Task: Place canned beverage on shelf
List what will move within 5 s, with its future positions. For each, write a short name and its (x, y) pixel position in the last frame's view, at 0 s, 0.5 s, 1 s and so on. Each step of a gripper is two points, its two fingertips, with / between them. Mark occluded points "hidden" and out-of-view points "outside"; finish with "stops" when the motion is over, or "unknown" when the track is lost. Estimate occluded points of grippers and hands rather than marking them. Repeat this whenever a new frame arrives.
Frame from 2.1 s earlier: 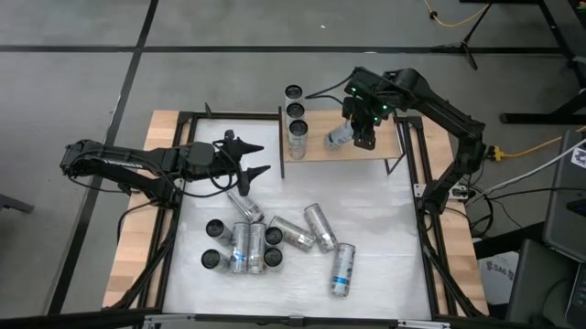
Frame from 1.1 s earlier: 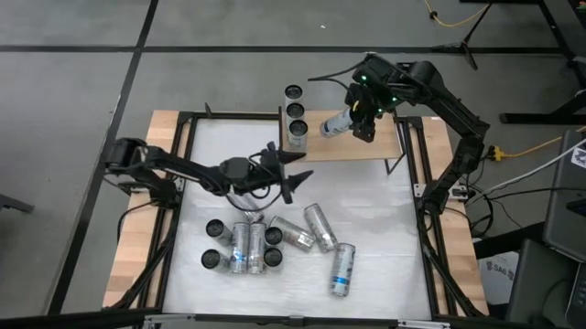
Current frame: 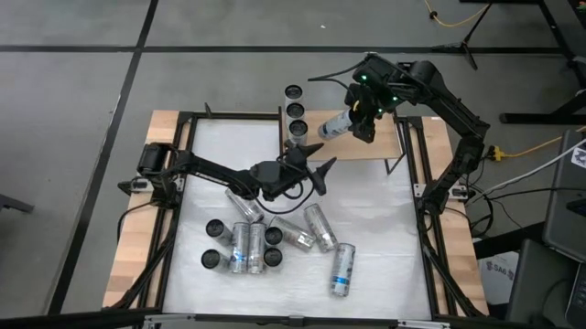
silver beverage can: (339, 124) (338, 130) (334, 134) (335, 136) (337, 136) (338, 132) (342, 127) stops
robot's left gripper: (324, 144)/(336, 157) (323, 142)/(335, 155) (317, 138)/(330, 149) (316, 144)/(329, 155) (322, 149)/(334, 161) (325, 148)/(336, 160) (327, 157)/(337, 171) (328, 161)/(337, 176) stops

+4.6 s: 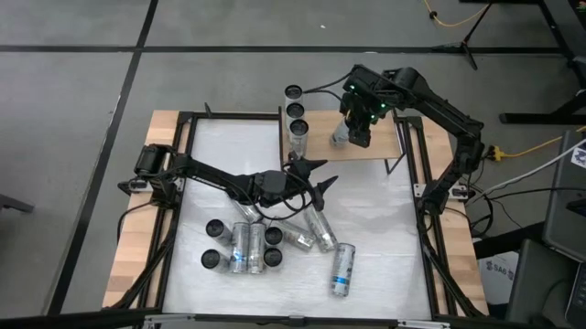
robot's left gripper: (328, 161)/(337, 176) (328, 161)/(337, 176) (328, 161)/(337, 176) (328, 161)/(337, 176) (328, 161)/(337, 176) (319, 147)/(329, 164) (279, 128)/(289, 145) (248, 113)/(258, 130) stops
robot's right gripper: (349, 134)/(354, 118) (347, 133)/(352, 116) (347, 133)/(352, 116) (347, 133)/(352, 115) (346, 133)/(353, 112) (357, 124)/(364, 101) (368, 129)/(377, 106) (360, 141)/(371, 121) (347, 143)/(357, 124) (341, 144)/(351, 126) (341, 142)/(349, 128)

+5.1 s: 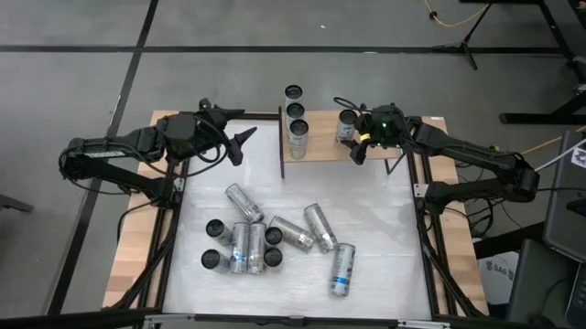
silver beverage can: (345, 128) (342, 126) (335, 122) (328, 118) (323, 114) (321, 110) (316, 106) stops
robot's right gripper: (342, 141)/(349, 128) (338, 139)/(345, 127) (328, 133)/(335, 121) (321, 129)/(328, 118) (320, 125)/(327, 113) (314, 123)/(322, 111) (316, 114)/(323, 104) (314, 116)/(321, 106) (314, 117)/(321, 106) (314, 117)/(321, 106) (311, 117)/(322, 100)

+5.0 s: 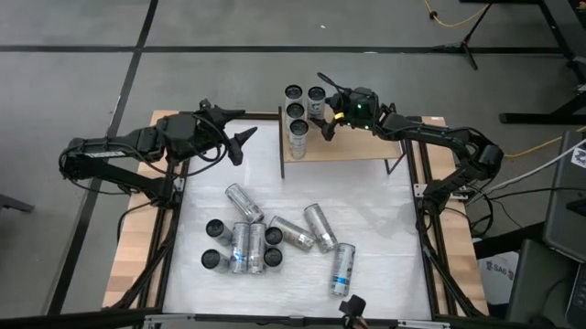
robot's left gripper: (246, 112)/(257, 127) (246, 114)/(257, 128) (250, 130)/(259, 143) (246, 173)/(253, 181) (210, 239)/(221, 241) (186, 263)/(201, 268) (187, 266)/(201, 273) (189, 260)/(207, 271) (198, 258)/(218, 269) (202, 257)/(223, 267) (205, 256)/(225, 264)
robot's right gripper: (311, 117)/(322, 100) (315, 116)/(326, 99) (331, 122)/(342, 104) (331, 141)/(338, 122) (323, 165)/(329, 143) (321, 175)/(329, 153) stops

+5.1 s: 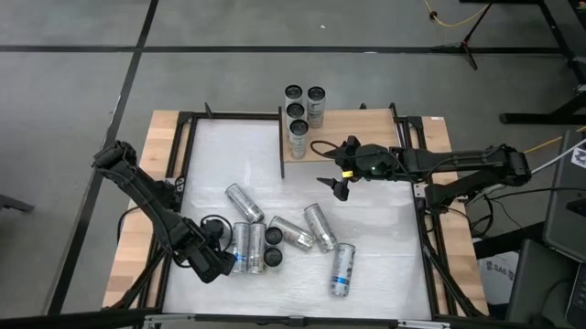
silver beverage can: hidden hidden hidden hidden (244, 284) (271, 254) (291, 214) (294, 190) (271, 188) (266, 190) (275, 190)
robot's left gripper: (206, 256)/(225, 264) (207, 258)/(221, 265) (202, 258)/(215, 267) (203, 268)/(209, 279) (223, 277)/(225, 287) (260, 242)/(260, 252) (278, 205)/(278, 218) (288, 183)/(290, 196) (260, 182)/(266, 193) (257, 183)/(262, 196) (270, 182)/(271, 197)
robot's right gripper: (317, 178)/(325, 155) (317, 178)/(325, 155) (317, 178)/(325, 155) (317, 178)/(325, 155) (317, 183)/(323, 160) (318, 194)/(320, 171) (332, 197)/(332, 176) (344, 191)/(344, 170) (336, 177)/(340, 158) (317, 182)/(318, 163) (301, 190)/(299, 171)

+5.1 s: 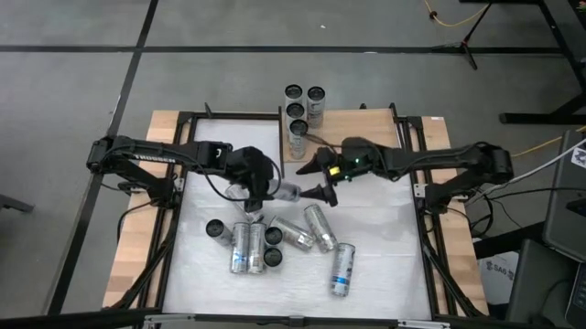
silver beverage can: (277, 189) (287, 188) (288, 190) (289, 192) (296, 190) (304, 186) (306, 184) (309, 181) (315, 175) (326, 161) (346, 132)
robot's left gripper: (273, 182)/(273, 197) (282, 180)/(283, 195) (285, 183)/(284, 198) (285, 184)/(284, 199) (282, 180)/(282, 199) (277, 182)/(275, 201) (281, 162)/(286, 180) (288, 156)/(293, 174) (298, 156)/(304, 174) stops
robot's right gripper: (299, 195)/(297, 174) (292, 199)/(295, 177) (288, 201)/(292, 180) (289, 199)/(290, 185) (296, 198)/(297, 184) (306, 192)/(307, 177) (306, 192)/(307, 177) (304, 189)/(305, 174) (303, 188)/(305, 172) (322, 169)/(324, 153) (337, 142)/(338, 127)

